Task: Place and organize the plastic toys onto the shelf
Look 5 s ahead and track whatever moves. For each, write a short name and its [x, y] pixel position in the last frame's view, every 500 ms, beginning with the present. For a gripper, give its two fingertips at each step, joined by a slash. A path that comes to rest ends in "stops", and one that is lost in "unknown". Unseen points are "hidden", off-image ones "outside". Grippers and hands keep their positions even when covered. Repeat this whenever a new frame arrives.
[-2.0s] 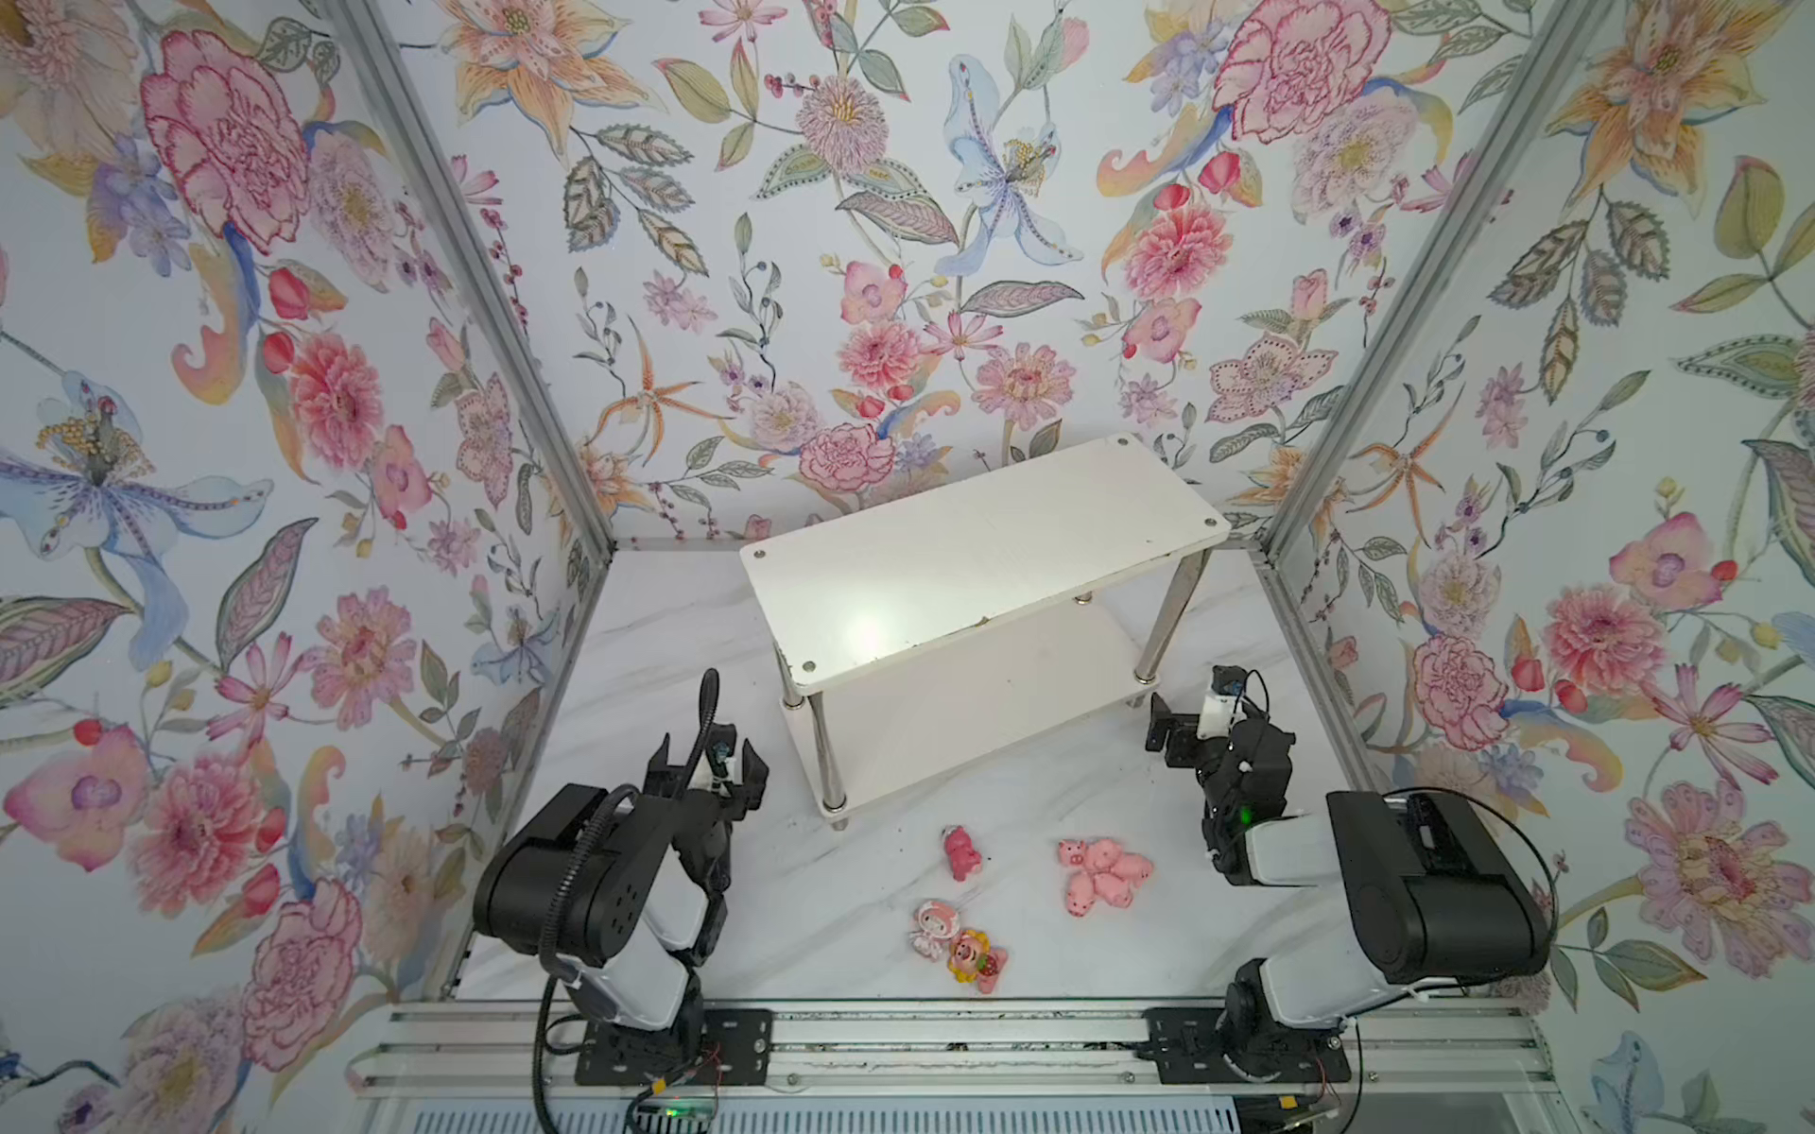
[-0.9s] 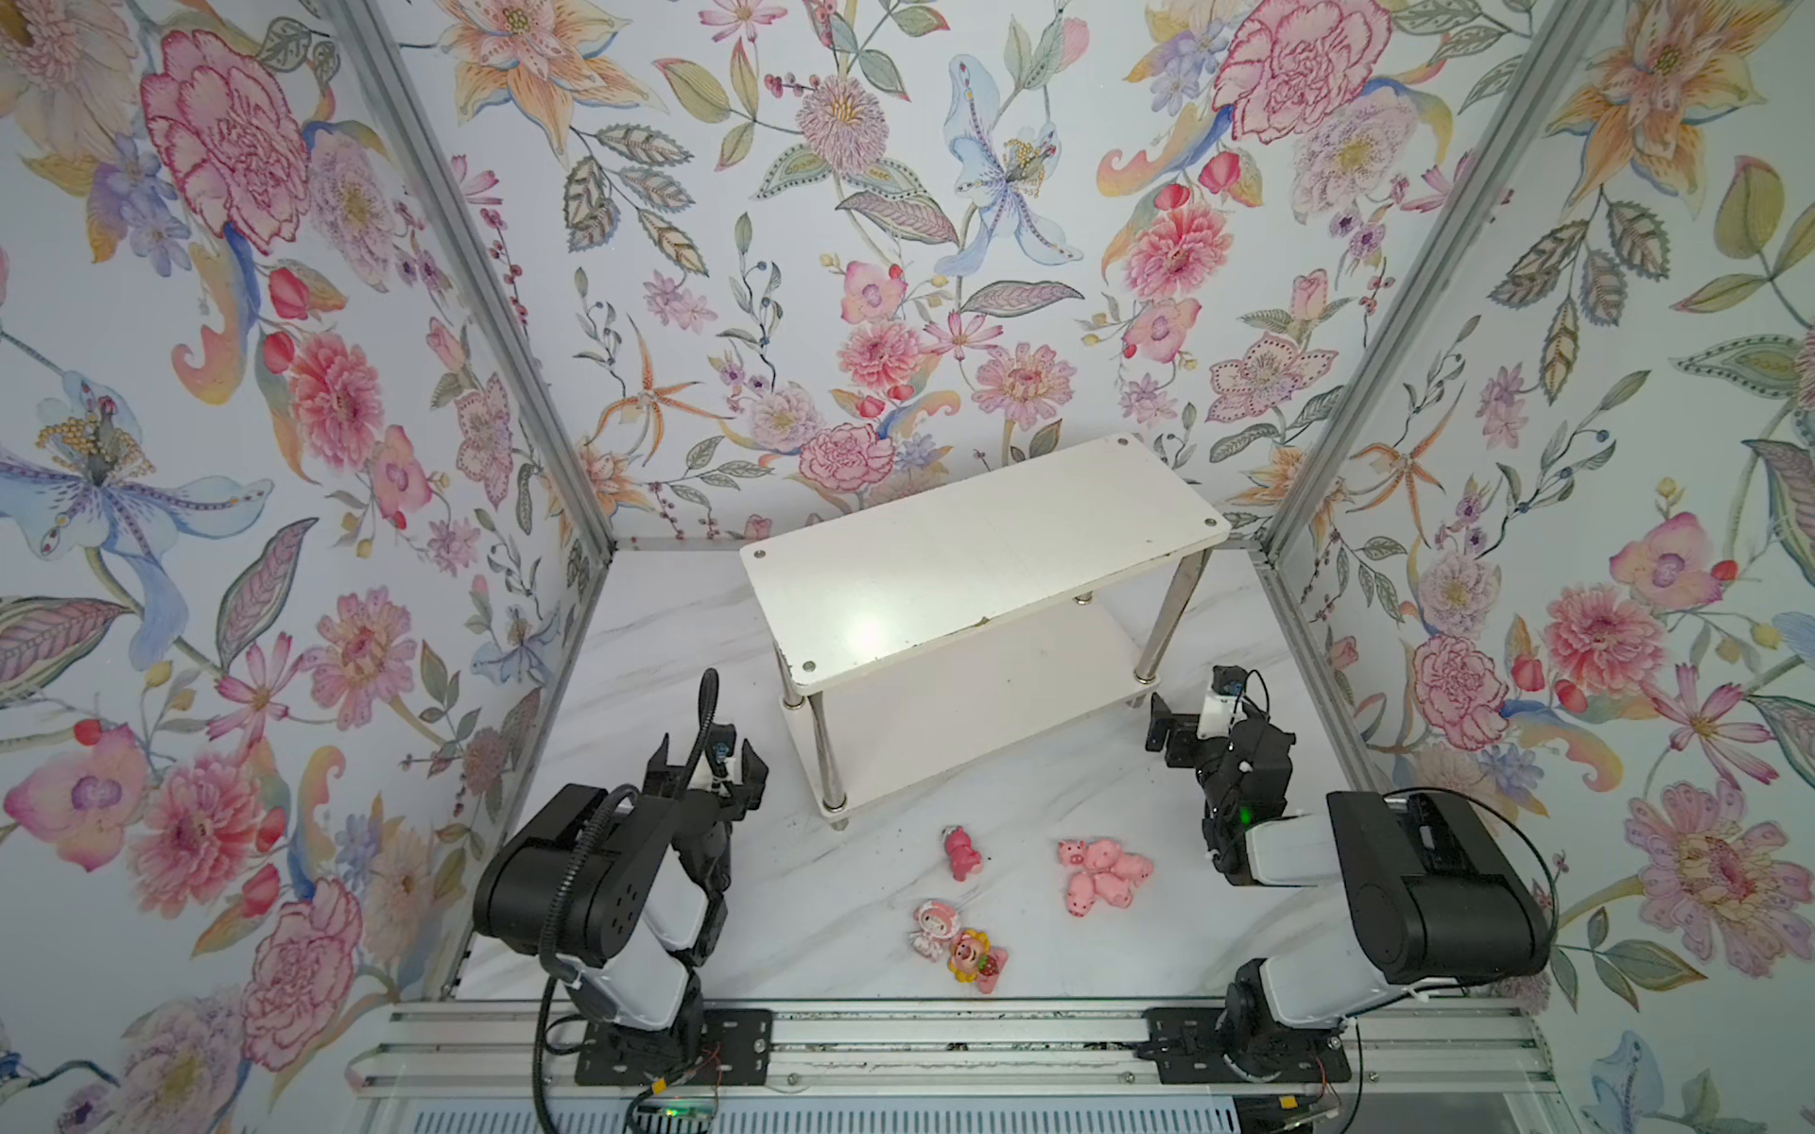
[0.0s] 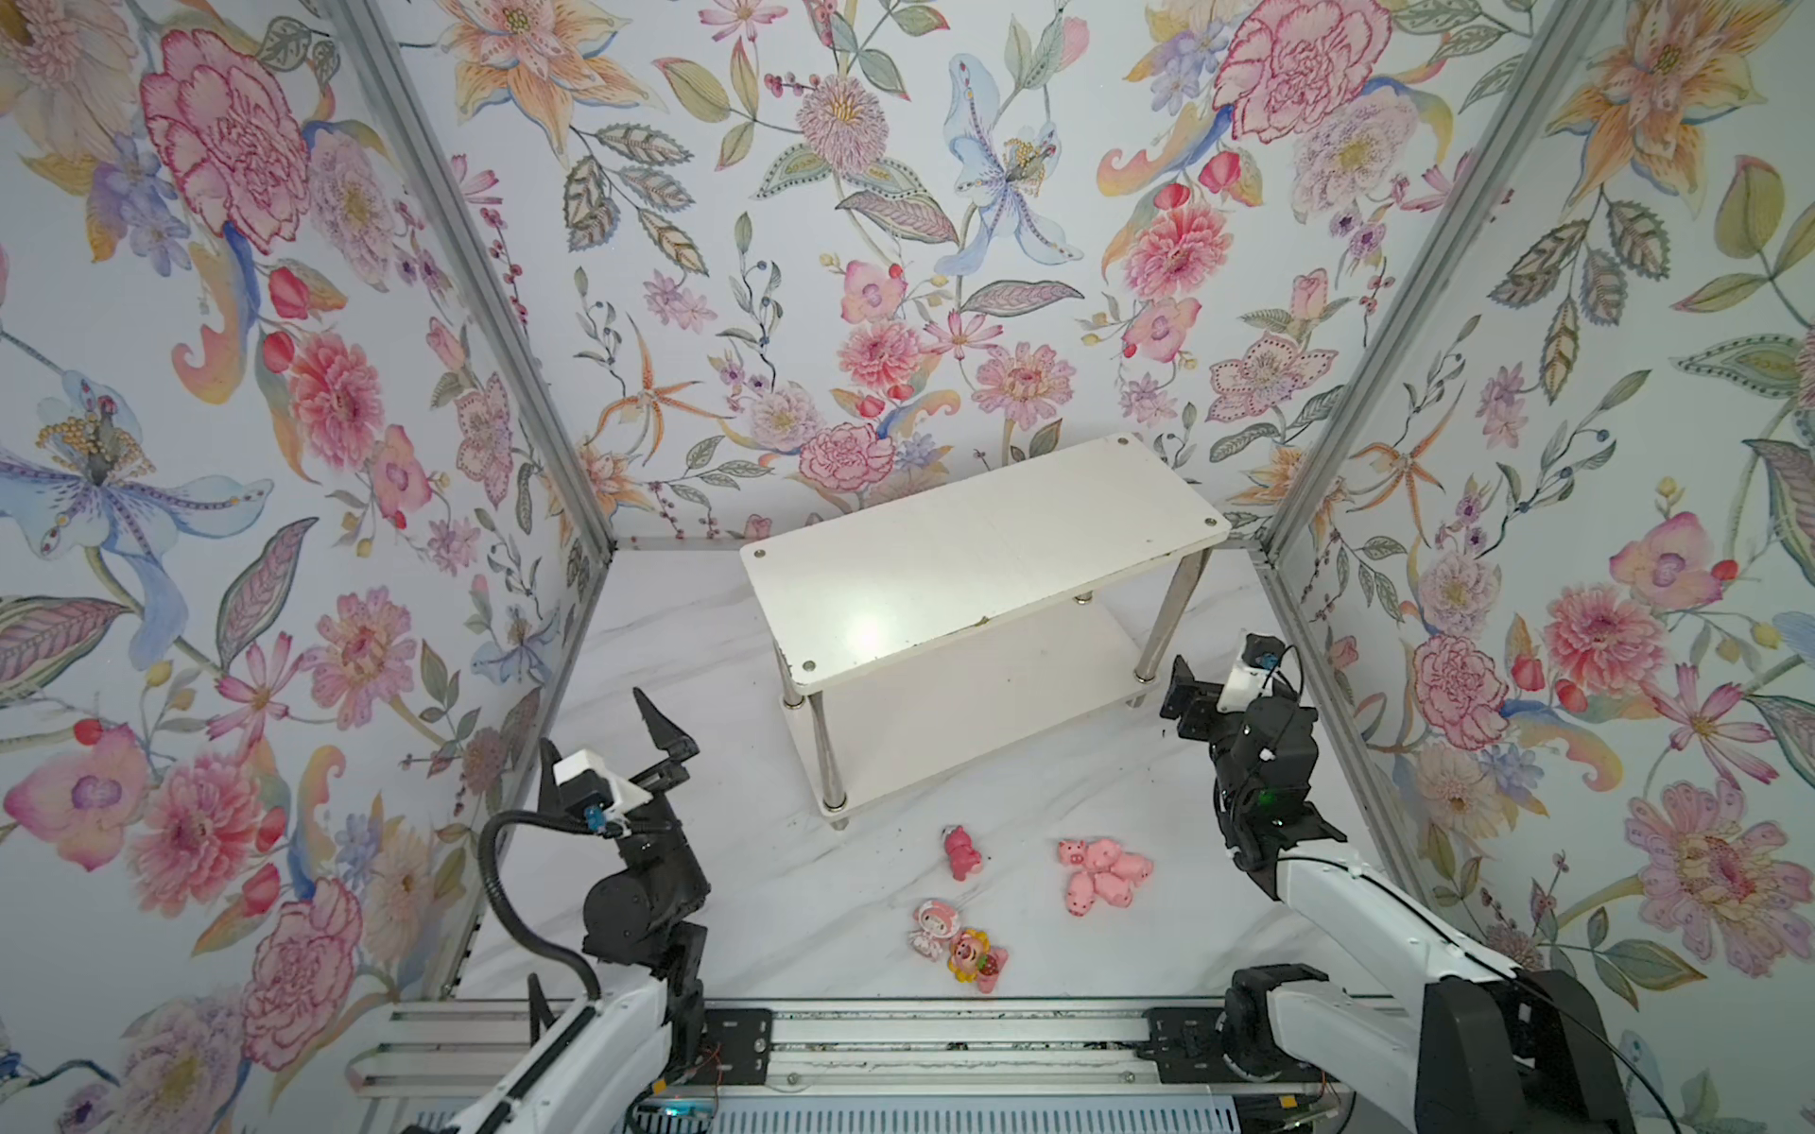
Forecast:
white two-tier shelf: [976, 615] [976, 615] [976, 615] [973, 609] [973, 607] [973, 607] [975, 588] [1013, 582] [1029, 579] stops
robot's left gripper: [551, 737]/[638, 692] [615, 679]/[701, 650] [659, 672]/[742, 664] [704, 691]/[770, 690] [772, 726]/[830, 741] [814, 738]/[853, 751] [780, 663]/[810, 666] [823, 620]/[853, 625] [787, 611]/[859, 617] [700, 685]/[766, 674] [765, 679]/[815, 680]
robot's right gripper: [1178, 661]/[1250, 670] [1142, 671]/[1195, 671] [1143, 630]/[1184, 627] [1148, 605]/[1171, 604] [1143, 592]/[1160, 591] [1145, 588]/[1158, 587] [1141, 611]/[1155, 611] [1177, 615]/[1199, 619] [1179, 637]/[1227, 649] [1123, 713]/[1181, 715] [998, 798]/[1039, 775]

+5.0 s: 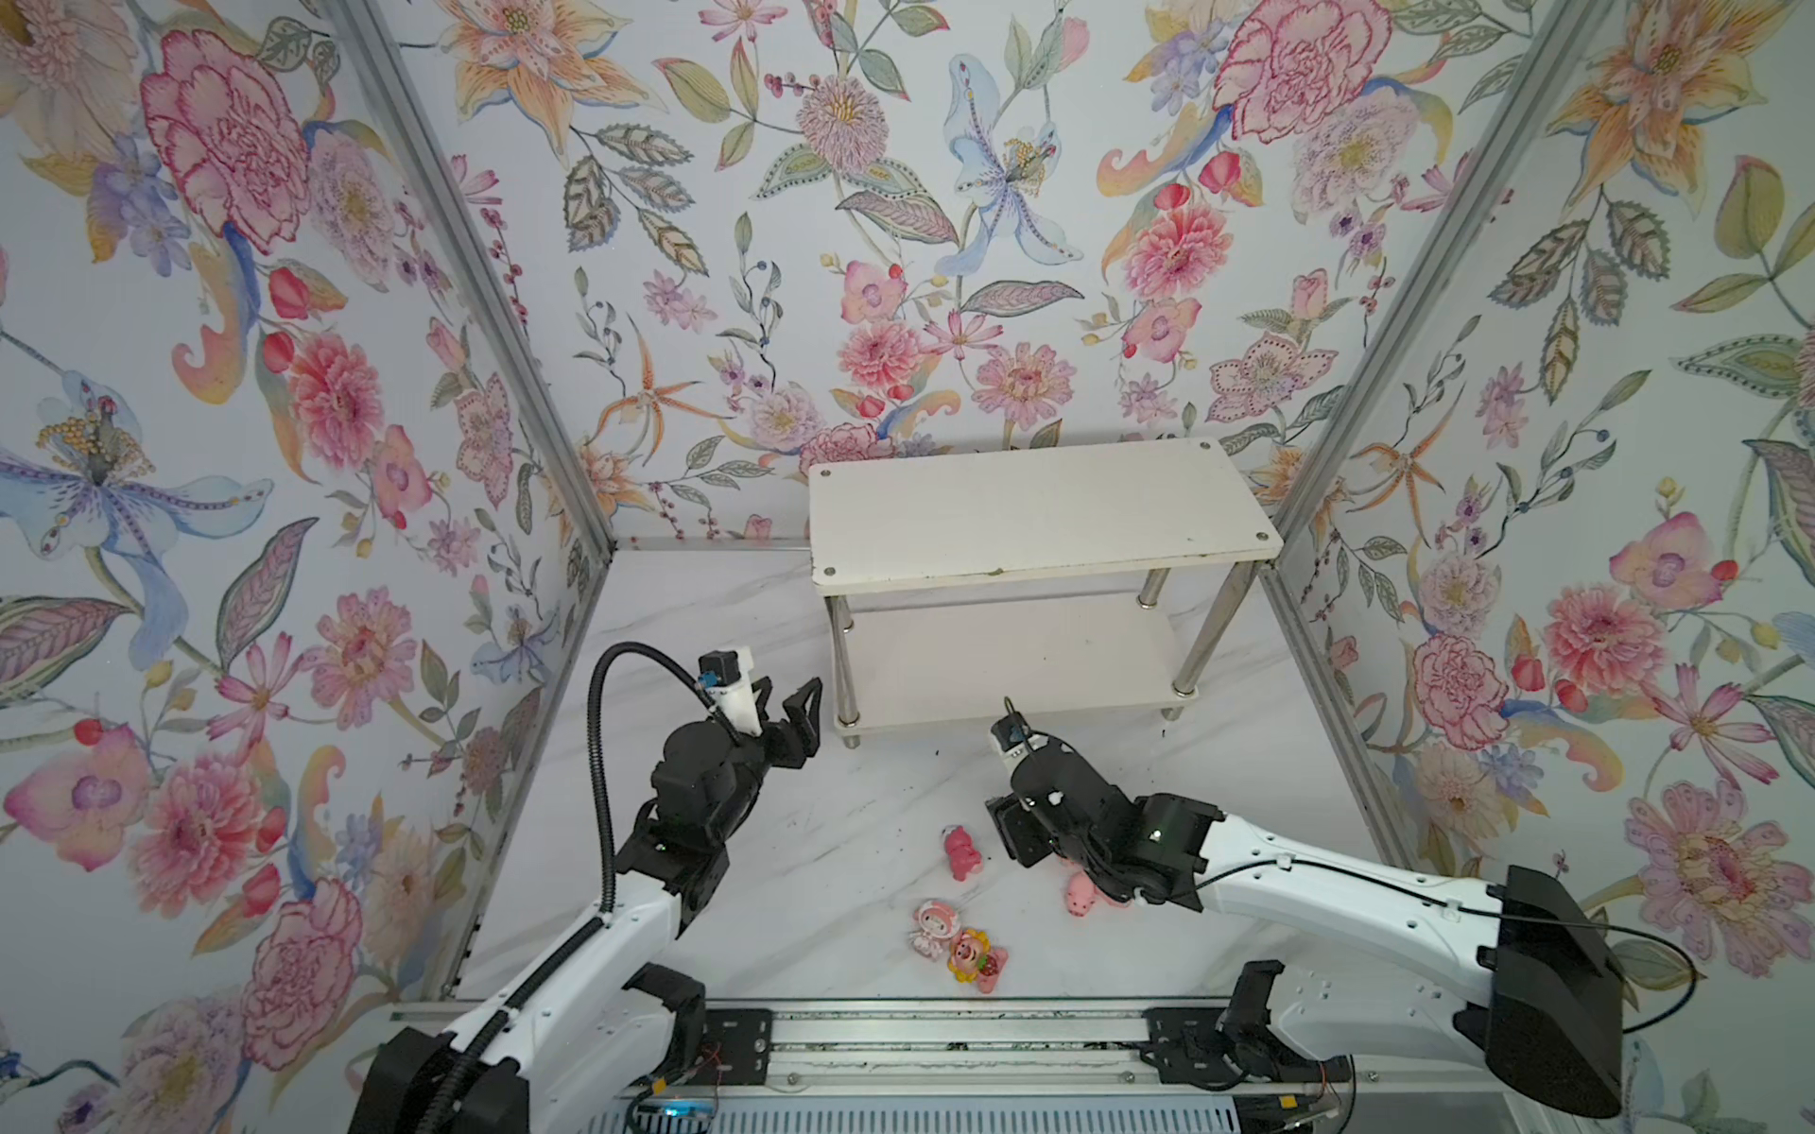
dark pink bear toy: [961, 850] [961, 850] [960, 839] [955, 814] [952, 815] [950, 816] [950, 814] [953, 814] hidden hidden [939, 788]
robot's left gripper: [773, 681]/[820, 683] [809, 731]/[870, 744] [819, 742]/[884, 755] [827, 729]/[893, 745] [832, 746]/[897, 766] [842, 759]/[907, 781] [856, 756]/[915, 781] [917, 775]/[975, 821] [921, 801]/[961, 834] [939, 804]/[959, 820] [926, 802]/[947, 818]
robot's right gripper: [989, 806]/[1028, 782] [946, 869]/[981, 846] [944, 849]/[967, 838] [942, 807]/[970, 799] [952, 815]/[963, 813] [971, 833]/[974, 833] [946, 822]/[950, 820] [1044, 781]/[1055, 781] [1053, 784]/[1068, 783] [1057, 787]/[1072, 786] [1026, 787]/[1044, 786]

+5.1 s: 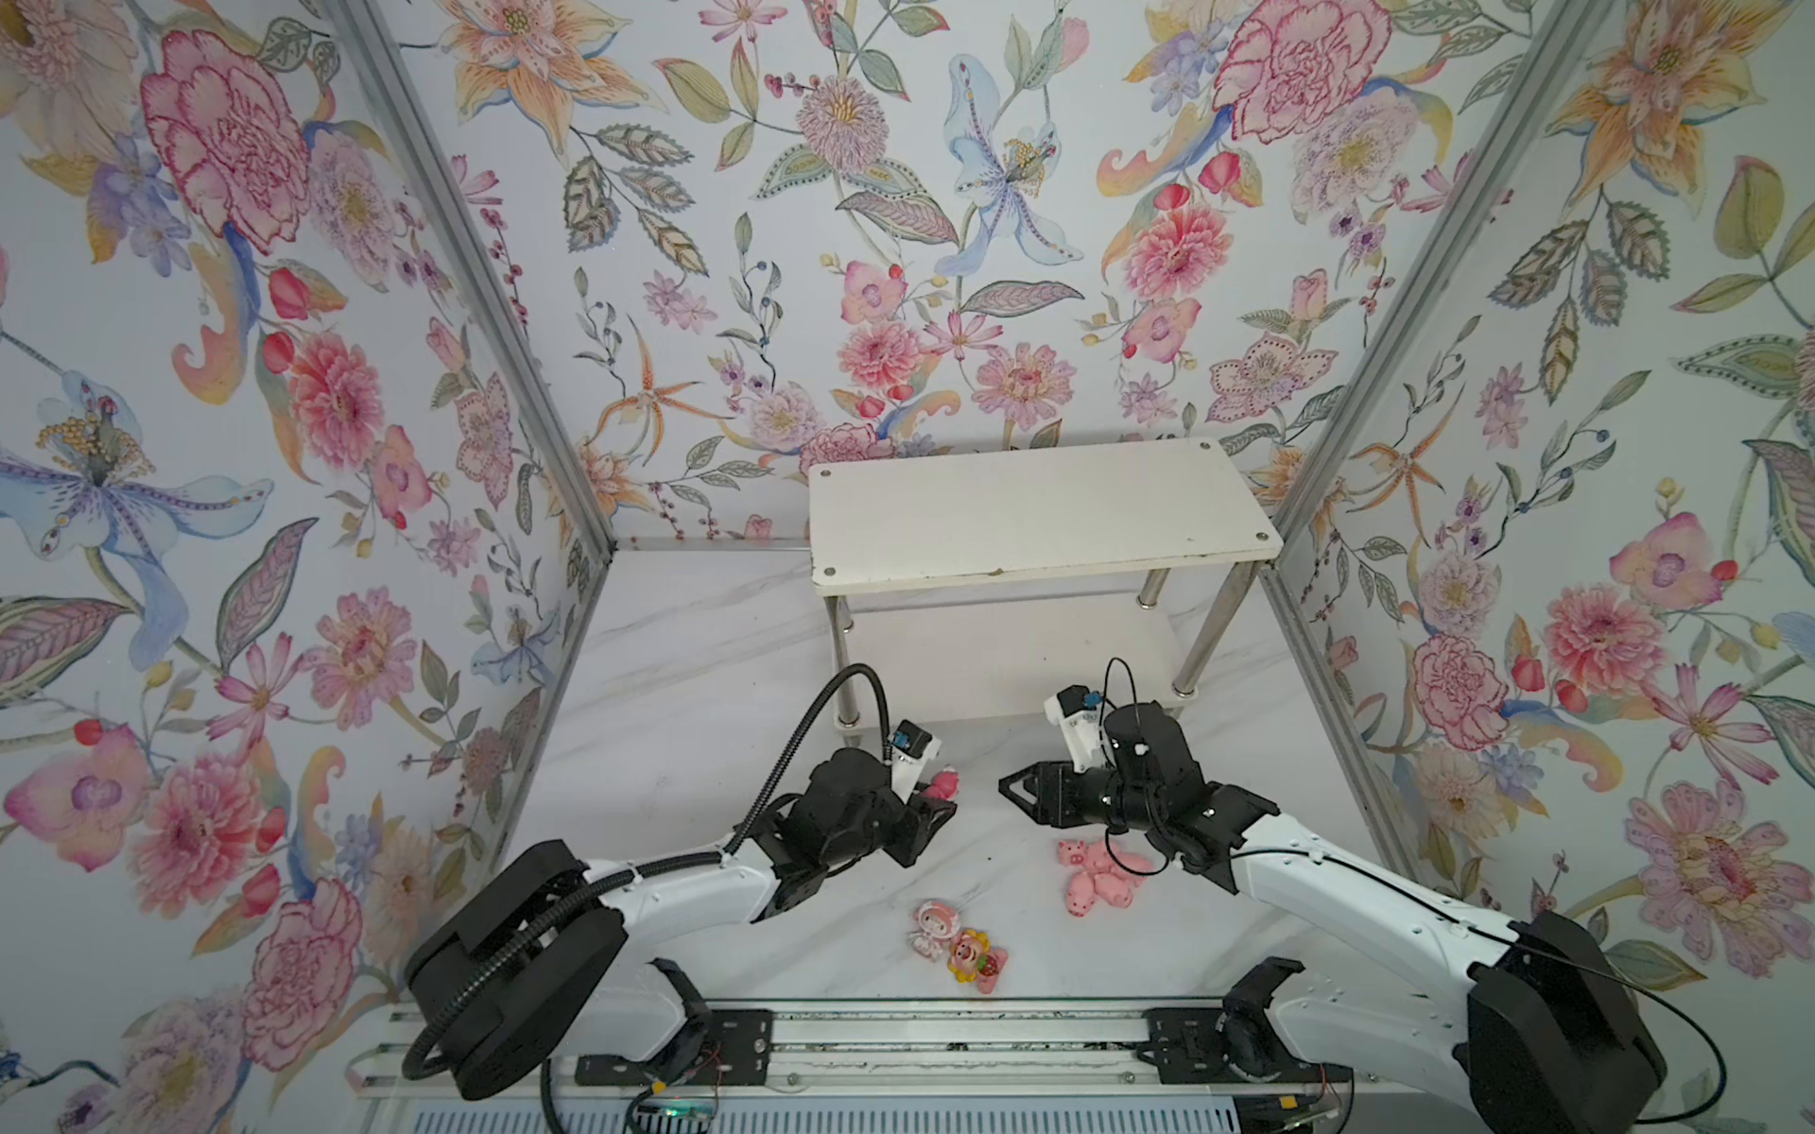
dark pink bear toy: [939, 788] [960, 786] [968, 778] [974, 772] [970, 765] [982, 757] [1038, 726] [1125, 683] [1129, 678] hidden hidden
robot's left gripper: [932, 792]/[953, 807] [954, 786]/[970, 803] [961, 782]/[972, 801] [969, 782]/[976, 801] [967, 776]/[973, 795] [964, 769]/[976, 807] [923, 732]/[962, 777] [851, 731]/[911, 756] [832, 706]/[886, 720] [825, 673]/[878, 683] [827, 653]/[880, 663]
robot's right gripper: [1000, 785]/[1023, 783] [938, 788]/[960, 781] [930, 777]/[942, 773] [936, 785]/[947, 776] [955, 779]/[962, 775] [952, 768]/[961, 765] [1026, 719]/[1049, 710] [1116, 685]/[1141, 681] [1114, 665]/[1138, 662] stops

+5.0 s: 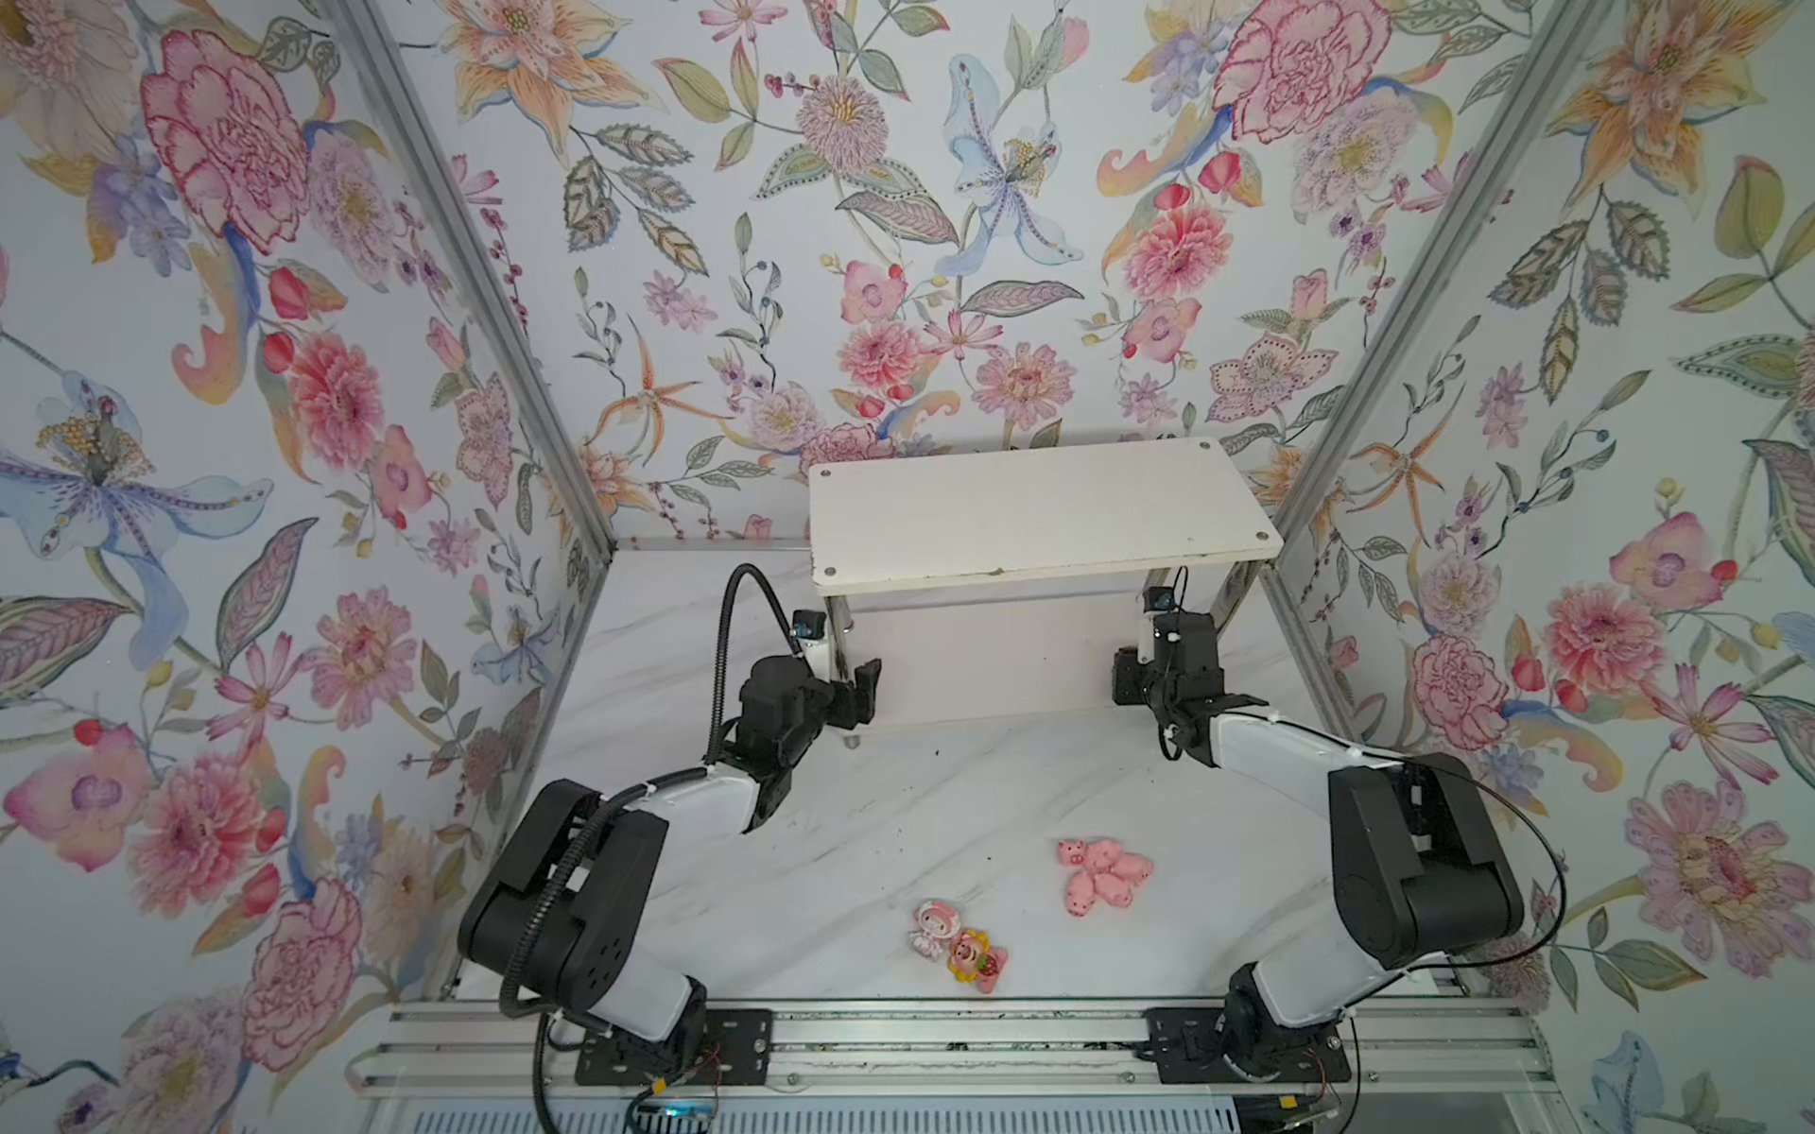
pink and white toy: [933, 927] [933, 927] [933, 927] [933, 927] [933, 927] [933, 927] [933, 927] [933, 910] [933, 823] [931, 751] hidden
robot's left gripper: [826, 654]/[880, 664] [830, 647]/[883, 659] [831, 647]/[886, 660] [826, 654]/[885, 670] [841, 706]/[897, 728] [833, 780]/[887, 801] [817, 818]/[874, 837] [820, 821]/[877, 841] [824, 811]/[881, 831] [816, 807]/[872, 826] [806, 811]/[862, 826]
robot's right gripper: [1118, 658]/[1143, 657] [1116, 662]/[1141, 662] [1109, 668]/[1146, 667] [1111, 659]/[1164, 660] [1101, 716]/[1141, 715] [979, 901]/[1019, 872] [926, 923]/[961, 897] [923, 923]/[940, 911] [925, 844]/[939, 825] [917, 734]/[926, 710] [889, 706]/[894, 682]

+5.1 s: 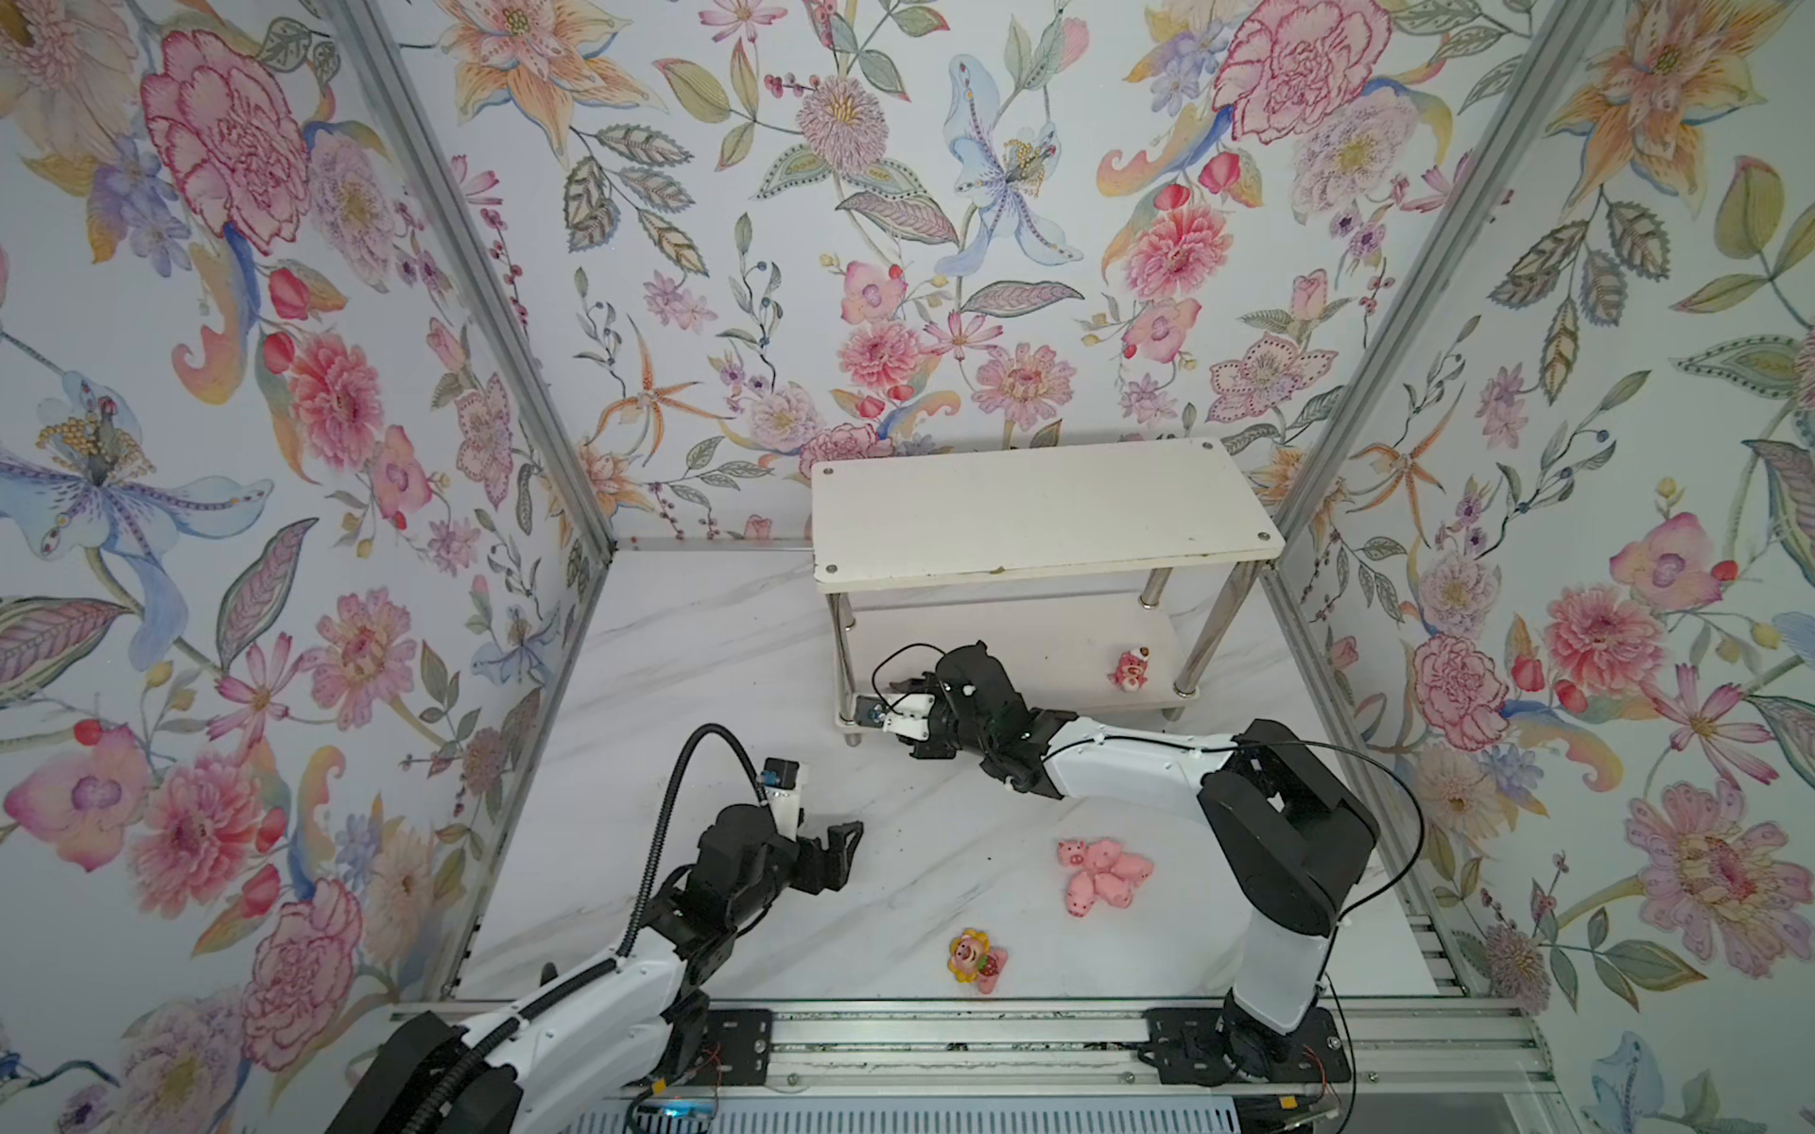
robot's right gripper: [889, 710]/[893, 686] [896, 702]/[899, 678] [892, 700]/[893, 674] [901, 711]/[905, 664] [900, 709]/[916, 653] [908, 720]/[936, 667] [900, 704]/[923, 656] [889, 703]/[901, 669] [905, 695]/[912, 672] [923, 692]/[930, 670] [927, 697]/[935, 675]

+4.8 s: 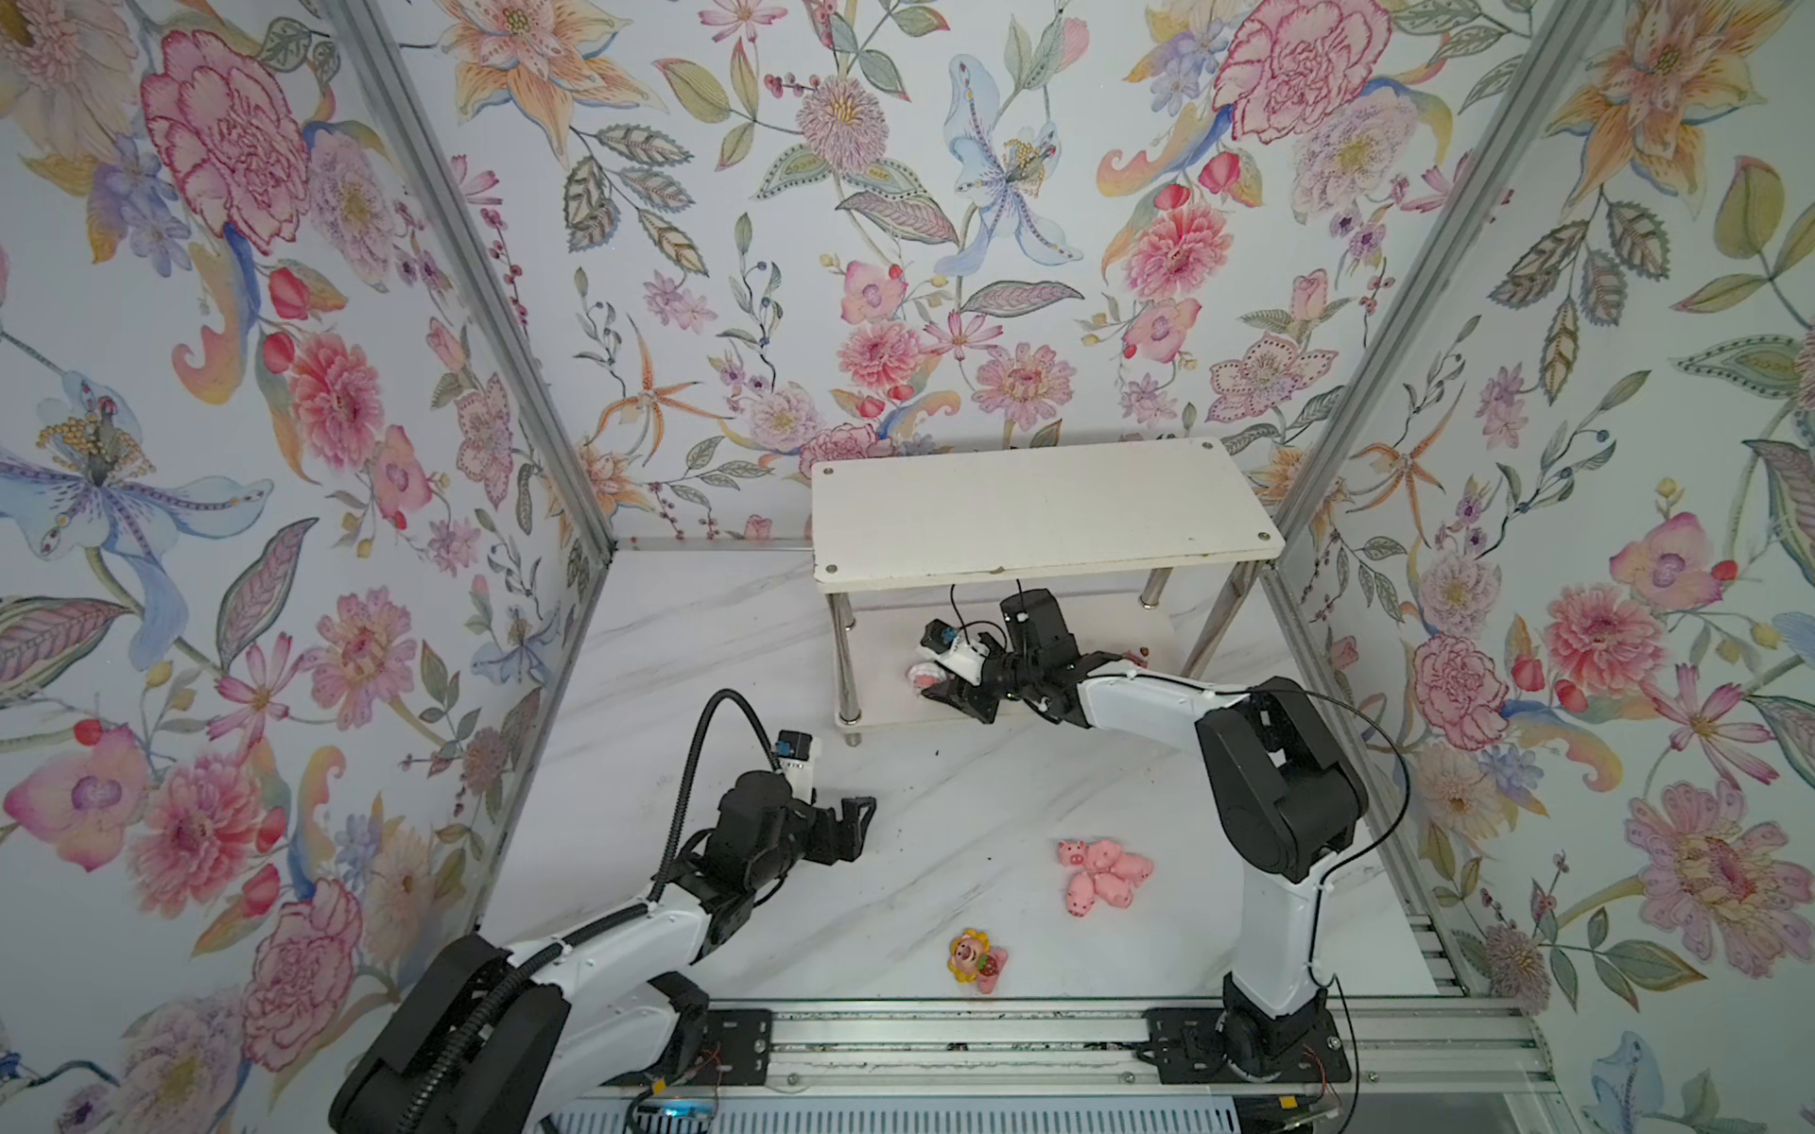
yellow and pink flower toy: [976, 961] [976, 961] [976, 961] [976, 961] [976, 961] [976, 961] [975, 960] [969, 944] [952, 878] [931, 833] [913, 808]
robot's left gripper: [817, 794]/[873, 803] [817, 794]/[873, 803] [816, 798]/[873, 808] [817, 799]/[874, 808] [816, 792]/[876, 802] [822, 788]/[878, 805] [825, 798]/[883, 818] [821, 807]/[878, 826] [821, 811]/[879, 829] [857, 796]/[905, 813] [894, 803]/[917, 816]
robot's right gripper: [924, 691]/[932, 669] [932, 709]/[938, 686] [924, 703]/[927, 680] [924, 714]/[928, 676] [939, 713]/[951, 669] [977, 731]/[993, 708] [969, 958]/[999, 899] [978, 983]/[1008, 932] [943, 885]/[962, 866] [920, 854]/[935, 832] [907, 833]/[920, 807]

